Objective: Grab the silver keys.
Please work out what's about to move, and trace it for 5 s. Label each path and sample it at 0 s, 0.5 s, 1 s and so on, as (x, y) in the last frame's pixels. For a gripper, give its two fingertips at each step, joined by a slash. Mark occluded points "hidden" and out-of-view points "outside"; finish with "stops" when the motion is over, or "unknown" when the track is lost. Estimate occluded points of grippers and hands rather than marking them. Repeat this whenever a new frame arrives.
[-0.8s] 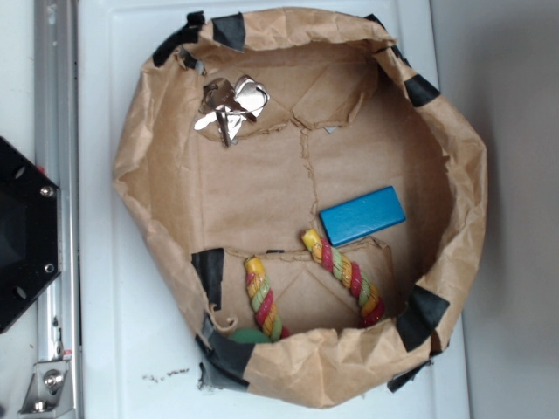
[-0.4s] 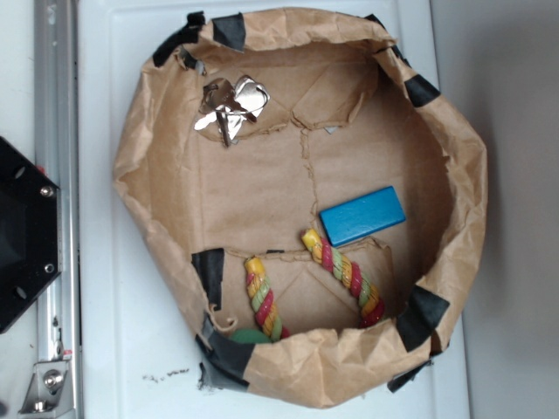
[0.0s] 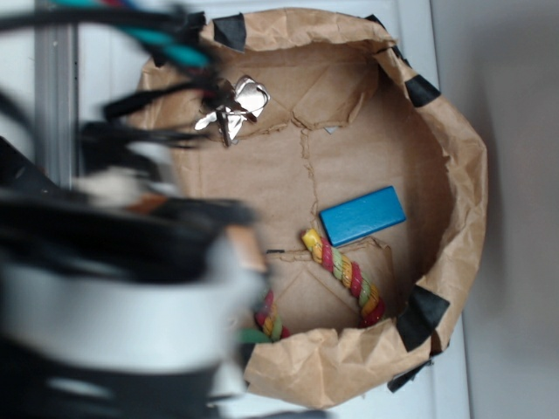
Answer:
robot's right gripper: (153, 214)/(182, 343) (241, 164)/(261, 270) (254, 114)/(269, 207) (254, 117)/(261, 205) (255, 117)/(262, 205) (258, 120)/(261, 206) (241, 123)/(240, 202) (238, 102)/(234, 180) (230, 112)/(222, 184) (226, 117)/(218, 185) (231, 130)/(227, 164)

